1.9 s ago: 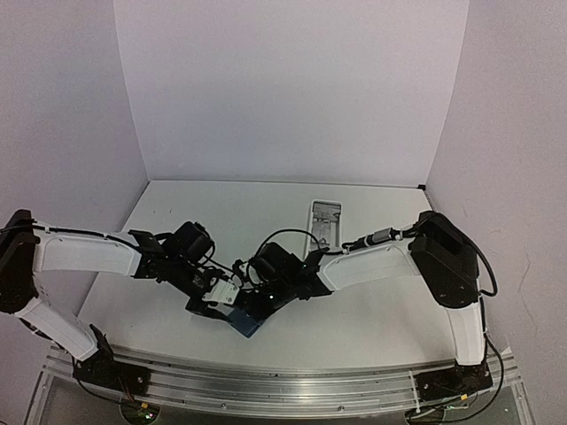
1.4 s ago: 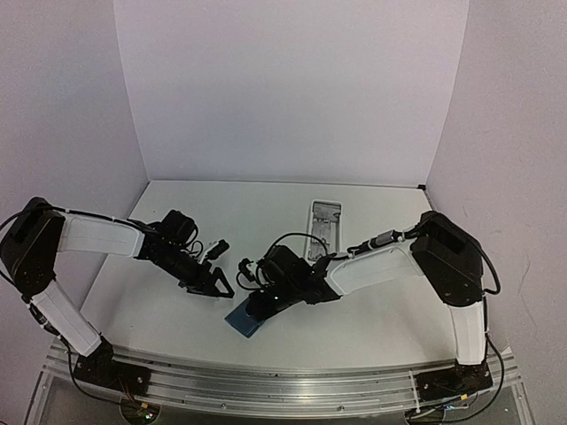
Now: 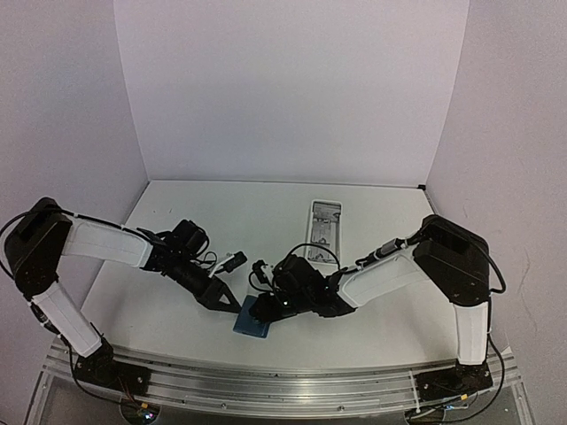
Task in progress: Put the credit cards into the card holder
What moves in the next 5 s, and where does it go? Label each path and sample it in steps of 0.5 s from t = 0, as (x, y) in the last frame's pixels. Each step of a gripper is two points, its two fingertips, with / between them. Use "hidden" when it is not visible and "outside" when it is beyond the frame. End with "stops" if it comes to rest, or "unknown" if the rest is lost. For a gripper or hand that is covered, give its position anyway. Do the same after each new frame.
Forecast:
blue card holder: (253, 316) (251, 315) (255, 313) (255, 313) (258, 313) (262, 313) (263, 311) (261, 299) (242, 255) (221, 208) (218, 210)
robot's left gripper: (236, 307)/(240, 310) (230, 303)/(235, 306) (229, 308)/(237, 306) (236, 308)/(242, 305) (243, 312)/(248, 309) (249, 314)/(253, 312) (250, 313)/(254, 312) (232, 302)/(238, 298) (218, 258)/(215, 262) (230, 207)/(223, 229) (229, 208)/(227, 214)
robot's right gripper: (251, 314)/(251, 314) (246, 309)/(252, 307) (246, 282)/(256, 282) (279, 320)/(292, 327) (267, 314)/(276, 321) (268, 313)/(273, 318) (269, 314)/(272, 317) (267, 304)/(269, 305) (249, 244)/(250, 245) (235, 211)/(236, 211) (229, 215)/(230, 214)

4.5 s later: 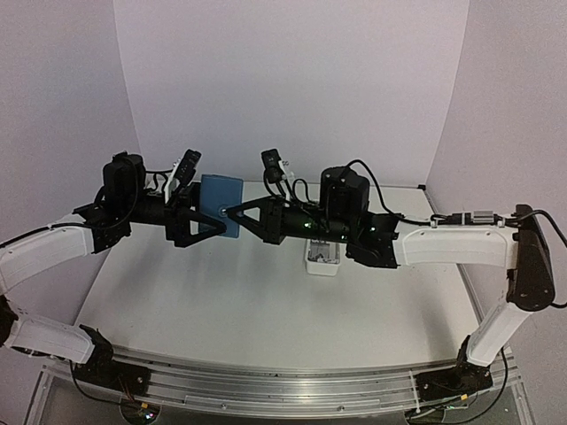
blue card holder: (221, 206) (218, 211) (217, 212) (218, 216) (220, 217) (225, 215) (226, 218) (227, 220) (228, 217) (231, 219) (233, 221)
robot's left gripper: (231, 205)/(224, 227) (229, 209)/(227, 214) (227, 211)/(226, 213) (227, 219)/(225, 222) (228, 221)/(226, 224) (227, 210)/(222, 220) (222, 204)/(221, 205) (223, 205)/(223, 206) (223, 204)/(223, 204) (225, 204)/(225, 205) (228, 207)/(228, 208)
robot's right gripper: (231, 212)/(232, 211) (229, 215)/(230, 214) (229, 216)/(230, 215) (229, 220)/(231, 220) (230, 223)/(232, 222) (235, 220)/(236, 219) (235, 225)/(236, 224) (231, 228)/(237, 225) (248, 222)/(256, 217) (250, 235)/(256, 219) (246, 236)/(251, 223)

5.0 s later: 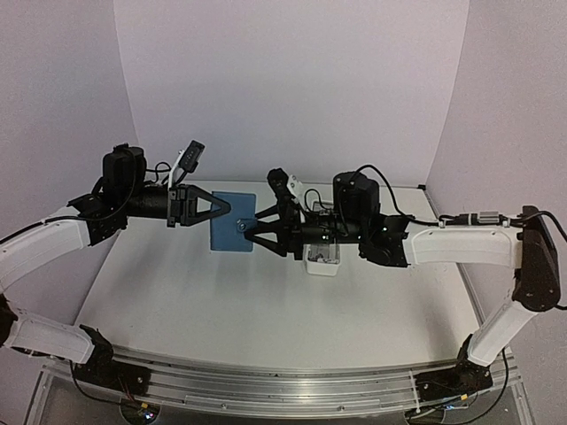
blue card holder: (233, 221) (233, 223) (233, 223) (233, 223) (233, 221) (232, 220) (232, 220) (231, 218) (227, 223) (233, 249) (241, 269)
robot's left gripper: (228, 207)/(228, 207) (229, 208)/(228, 209) (229, 208)/(228, 208) (229, 206)/(228, 207) (229, 206)/(228, 206) (229, 206)/(228, 206) (228, 205)/(228, 205) (228, 204)/(227, 205) (228, 205)/(228, 206) (231, 244)/(231, 243) (246, 248)/(247, 247)
robot's right gripper: (246, 234)/(250, 222) (243, 233)/(247, 220) (248, 240)/(248, 223) (246, 234)/(245, 226) (245, 235)/(245, 228) (243, 224)/(243, 217) (238, 222)/(239, 216) (236, 220)/(236, 219) (234, 224)/(237, 211) (271, 193)/(293, 184) (284, 207)/(309, 197)

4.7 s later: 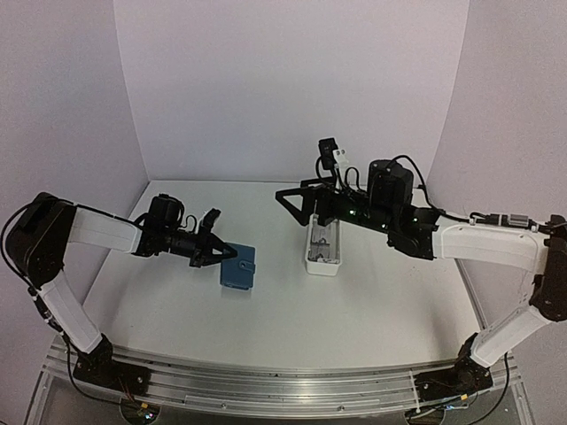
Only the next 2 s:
robot's left gripper: (234, 255)/(235, 254) (245, 255)/(245, 254) (235, 263)/(243, 254) (220, 259)/(231, 250) (138, 228)/(162, 223)
robot's right gripper: (278, 195)/(301, 185) (286, 205)/(310, 195) (286, 207)/(310, 196) (308, 194)/(336, 191) (417, 210)/(445, 221)

